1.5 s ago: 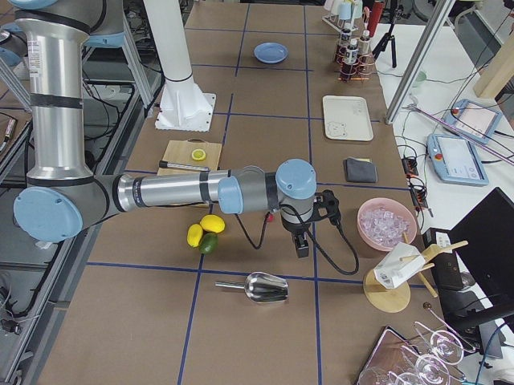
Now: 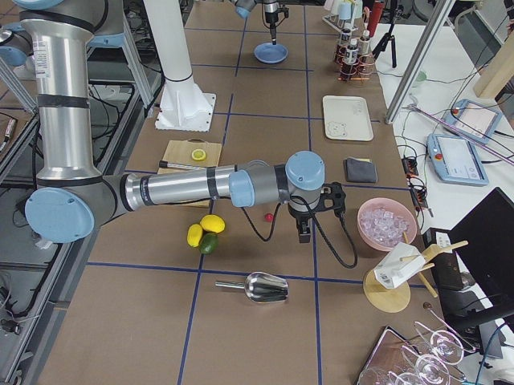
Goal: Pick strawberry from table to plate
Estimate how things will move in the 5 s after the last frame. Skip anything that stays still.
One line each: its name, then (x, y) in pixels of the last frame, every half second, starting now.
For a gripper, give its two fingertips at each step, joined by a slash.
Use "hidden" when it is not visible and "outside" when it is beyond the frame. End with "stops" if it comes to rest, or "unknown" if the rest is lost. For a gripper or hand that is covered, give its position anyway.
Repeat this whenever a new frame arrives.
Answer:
blue plate: (271, 53) (271, 53) (270, 51) (269, 49) (289, 51) (292, 68) (283, 93) (277, 106) (272, 112) stops
robot's left gripper: (273, 40)/(273, 45) (271, 45)/(271, 49) (270, 46)/(270, 48) (268, 42)/(268, 42) (285, 41)/(285, 41) (293, 56)/(293, 56) (278, 84)/(278, 85) (265, 98)/(265, 98) (264, 93)/(269, 97) (276, 73)/(282, 78) (288, 61)/(293, 66)
robot's right gripper: (299, 209)/(302, 236) (299, 209)/(302, 237) (300, 208)/(302, 236) (300, 208)/(302, 235) (300, 200)/(302, 226) (297, 188)/(298, 212) (295, 185)/(294, 207) (293, 184)/(293, 207) (290, 188)/(289, 210) (280, 195)/(281, 216) (274, 197)/(275, 216)

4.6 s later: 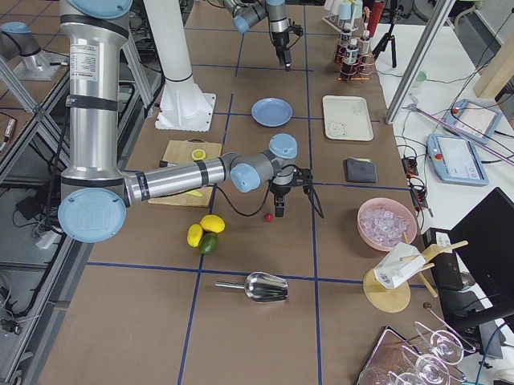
red strawberry: (268, 217) hidden hidden hidden hidden (274, 203) (285, 173) (287, 140) (282, 123) (278, 114) (276, 111)
robot's left gripper: (280, 68)/(285, 74) (289, 60)/(294, 65) (289, 60)/(295, 64) (289, 60)/(295, 64) (290, 59)/(295, 64) (290, 59)/(296, 64) (300, 48)/(303, 55) (307, 32)/(306, 41) (308, 16)/(305, 27) (309, 6)/(305, 17) (309, 4)/(305, 14)
robot's right gripper: (278, 195)/(278, 215) (272, 198)/(273, 217) (270, 199)/(270, 218) (270, 203)/(269, 222) (269, 209)/(269, 219) (272, 206)/(272, 212) (284, 176)/(284, 182) (288, 136)/(288, 141) (280, 113)/(280, 117) (278, 108)/(278, 112) (273, 108)/(274, 111)

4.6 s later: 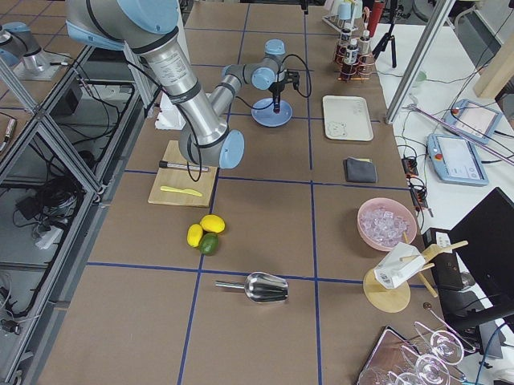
robot's left gripper: (309, 5)/(305, 15) (309, 3)/(305, 14) (309, 3)/(305, 13) (309, 3)/(304, 14) (305, 9)/(301, 18) (304, 6)/(300, 14) outside/(295, 3) outside stops
robot's right gripper: (276, 107)/(277, 111) (273, 108)/(273, 112) (274, 108)/(275, 113) (275, 99)/(275, 111) (282, 96)/(282, 108) (289, 124)/(294, 139) (293, 173)/(301, 194) (289, 229)/(296, 257) (291, 253)/(297, 283) (289, 256)/(291, 286) (281, 259)/(280, 289)

